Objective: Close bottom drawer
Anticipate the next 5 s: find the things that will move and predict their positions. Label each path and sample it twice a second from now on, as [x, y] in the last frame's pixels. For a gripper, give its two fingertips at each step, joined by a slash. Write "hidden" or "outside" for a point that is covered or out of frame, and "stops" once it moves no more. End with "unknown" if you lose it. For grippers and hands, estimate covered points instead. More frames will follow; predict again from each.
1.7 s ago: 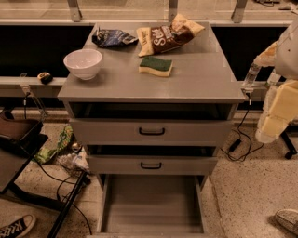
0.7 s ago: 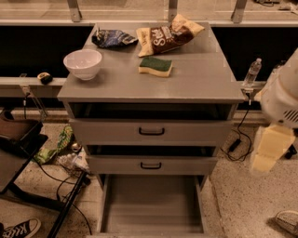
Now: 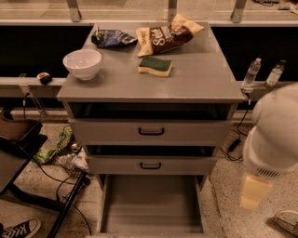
white robot gripper with yellow fingers: [250, 134]/[246, 209] [242, 138]/[234, 210] [236, 150]/[228, 215] [232, 166]/[225, 223] [229, 182]/[223, 230] [226, 199]/[224, 235] [224, 206]/[224, 236] [222, 209]/[223, 236] [213, 215]/[215, 236] [201, 225]/[204, 236] outside

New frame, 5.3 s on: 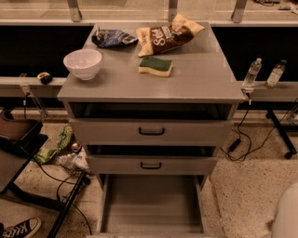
gray drawer with black handle: [152, 209] [152, 209] [152, 209] [152, 209] [152, 208] [152, 206] [152, 203] [152, 196] [152, 191] [152, 187] [153, 183]
white robot gripper with yellow fingers: outside outside outside outside outside [172, 235]/[175, 236] [171, 230]/[173, 233] [170, 224]/[171, 227] [169, 213]/[170, 217] [169, 203]/[169, 206] [169, 192]/[169, 196]

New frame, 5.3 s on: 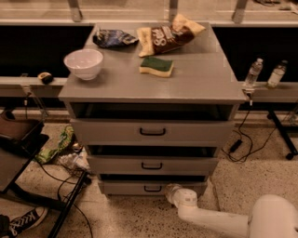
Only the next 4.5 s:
white robot gripper with yellow fingers: [169, 185]/[168, 189] [170, 185]/[166, 193] [170, 184]/[164, 197] [170, 184]/[163, 197] [169, 185]/[167, 189] [173, 188]/[171, 193] [175, 194]/[173, 200] [180, 200]/[178, 207] [191, 204]/[188, 210] [201, 208]/[199, 214]

